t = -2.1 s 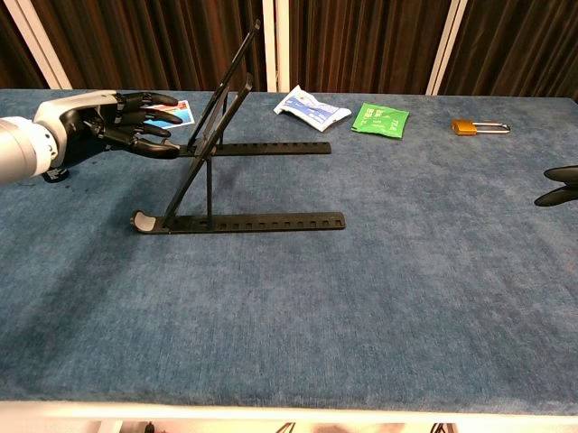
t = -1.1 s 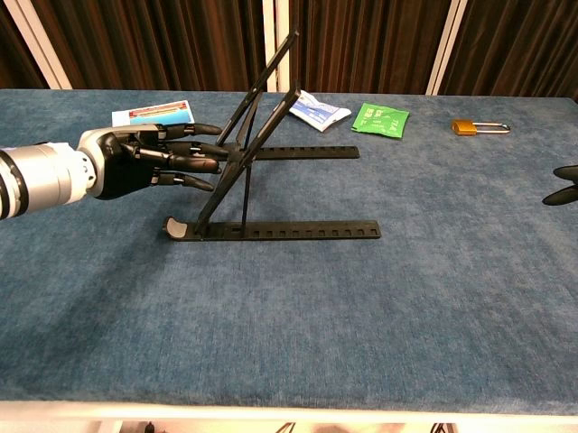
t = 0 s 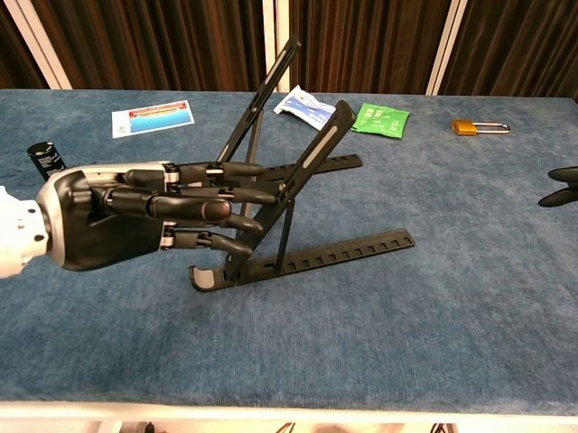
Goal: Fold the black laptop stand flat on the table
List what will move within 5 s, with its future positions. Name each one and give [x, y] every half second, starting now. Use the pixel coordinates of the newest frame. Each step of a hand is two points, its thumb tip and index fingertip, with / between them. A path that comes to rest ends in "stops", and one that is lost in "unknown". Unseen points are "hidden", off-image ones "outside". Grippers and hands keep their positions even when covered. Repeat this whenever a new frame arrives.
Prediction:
black laptop stand: [288, 197] [288, 197] [288, 197] [279, 196] [242, 191] [243, 191] [241, 191] [240, 192] [238, 192] [248, 193] [288, 203]
left robot hand: [230, 211]/[264, 170] [194, 170]/[244, 124] [117, 128]/[139, 65] [54, 143]/[61, 62] [21, 180]/[34, 91] [32, 171]/[46, 87] [34, 166]/[48, 87] [26, 169]/[39, 88] [16, 171]/[29, 89] [8, 171]/[23, 86] [17, 173]/[36, 87]
right robot hand: [576, 306]/[548, 174] [568, 303]/[529, 169] [474, 288]/[443, 158] [328, 279]/[302, 150] [247, 311]/[196, 170] [280, 296]/[231, 166] [282, 345]/[230, 223] [278, 375]/[221, 245] [248, 382]/[193, 237] [132, 315]/[112, 158] [238, 269]/[229, 136]

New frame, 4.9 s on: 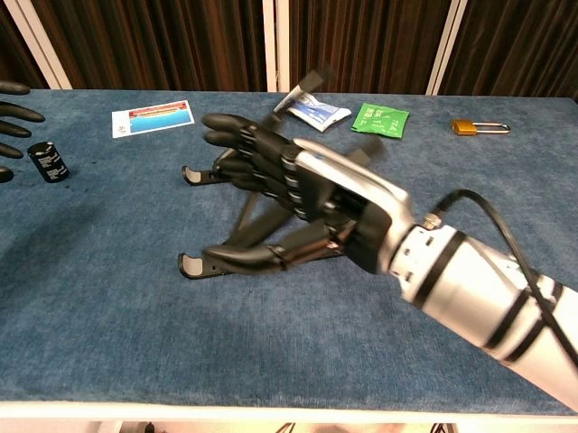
black laptop stand: [287, 198] [290, 212] [290, 212] [286, 215] [277, 232] [270, 276] [287, 283] [287, 283] [287, 283] [283, 278] [279, 280]
left robot hand: [13, 175]/[30, 89] [30, 172]/[51, 81] [25, 180]/[47, 86] [10, 189]/[31, 94] [8, 192]/[31, 98] [25, 196]/[54, 107] [81, 214]/[123, 152] [173, 225]/[176, 202] [202, 229]/[193, 223] [221, 247]/[209, 234] [244, 254]/[231, 243]
right robot hand: [203, 253]/[202, 120] [325, 275]/[292, 163] [330, 217]/[290, 153] [285, 204]/[251, 154] [264, 238]/[222, 182] [282, 291]/[233, 224] [371, 293]/[301, 198] [408, 301]/[325, 211] [392, 299]/[312, 210] [379, 285]/[303, 196] [355, 273]/[284, 182]

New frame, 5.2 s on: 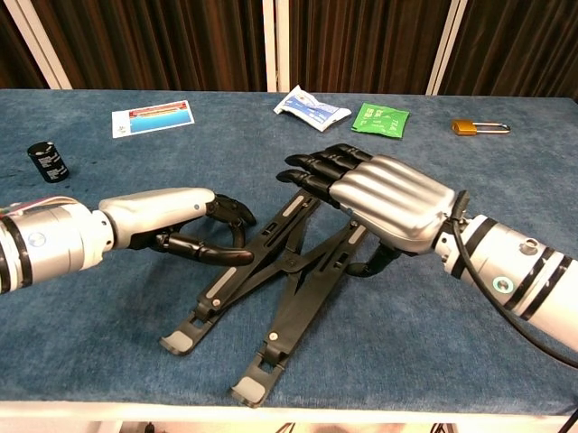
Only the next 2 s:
black laptop stand: [278, 281] [275, 281] [261, 272] [257, 268] [258, 268]
left robot hand: [253, 257]/[239, 247] [195, 171]/[200, 170] [110, 139]/[124, 137] [51, 131]/[70, 124] outside
right robot hand: [346, 269]/[276, 177] [331, 296]/[255, 204] [303, 289]/[224, 231] [303, 264]/[241, 216] [466, 197]/[417, 101]

